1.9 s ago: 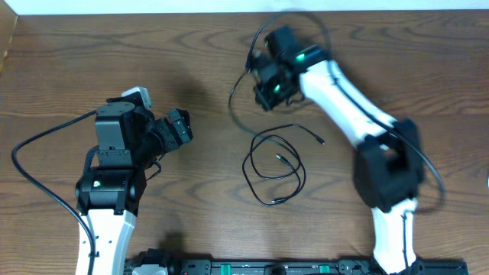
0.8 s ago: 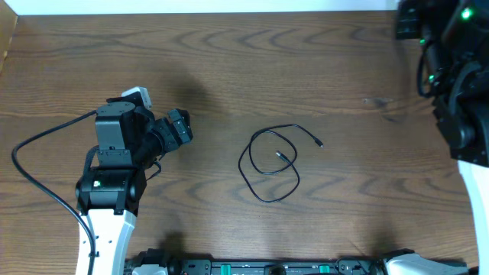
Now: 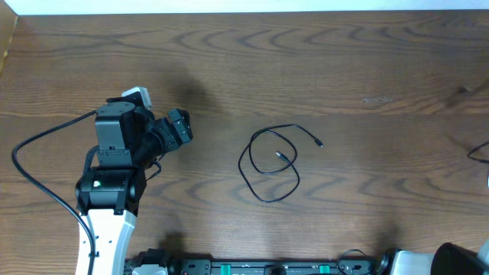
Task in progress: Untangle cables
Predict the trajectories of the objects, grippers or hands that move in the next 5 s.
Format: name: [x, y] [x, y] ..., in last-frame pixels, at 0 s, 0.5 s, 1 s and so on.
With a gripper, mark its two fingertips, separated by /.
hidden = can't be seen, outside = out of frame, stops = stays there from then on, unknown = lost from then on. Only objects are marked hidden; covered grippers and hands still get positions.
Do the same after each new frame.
robot's right gripper: outside outside outside outside outside outside [390, 52]/[425, 49] [296, 88]/[323, 66] [249, 142]/[268, 113] [228, 185]/[244, 155] [234, 190]/[254, 163]

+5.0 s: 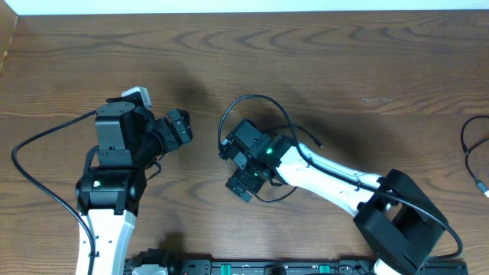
coiled black cable: [274, 160] [274, 160] [274, 161] [275, 163] [273, 163] [297, 146] [361, 127] [416, 131] [442, 135] stops
robot's right gripper: [234, 190]/[254, 163] [239, 192]/[260, 165] [244, 191]/[265, 165] [246, 191]/[256, 176] [249, 183]/[249, 183] [271, 159]/[271, 159] [334, 131]/[334, 131] [411, 130]/[411, 130] [423, 130]/[438, 136] [444, 81]/[487, 97] [449, 81]/outside

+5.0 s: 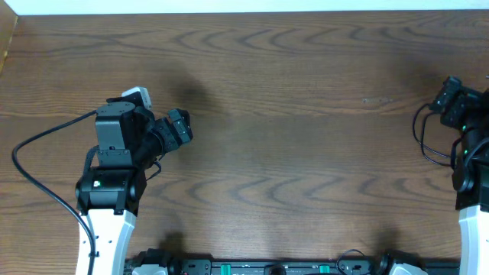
robot's left gripper: [162, 118]/[195, 108] [162, 118]/[195, 108] [162, 118]/[195, 108] [162, 118]/[195, 108] [162, 118]/[195, 109] [159, 126]/[196, 127] [156, 125]/[194, 131] [150, 135]/[190, 139] [148, 147]/[187, 149] stops
robot's right gripper: [449, 81]/outside [429, 118]/[476, 134] [421, 136]/[468, 151] stops

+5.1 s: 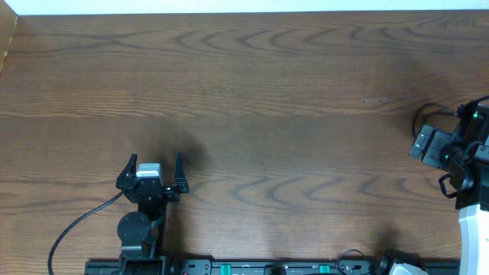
robot's right gripper: [421, 136]/[468, 152] [421, 136]/[468, 152] [421, 136]/[468, 152] [434, 117]/[483, 134] [408, 115]/[454, 121] [393, 136]/[437, 138] [387, 143]/[430, 147] [377, 152]/[421, 155] [372, 153]/[417, 153] [367, 154]/[411, 152] [367, 154]/[411, 152]

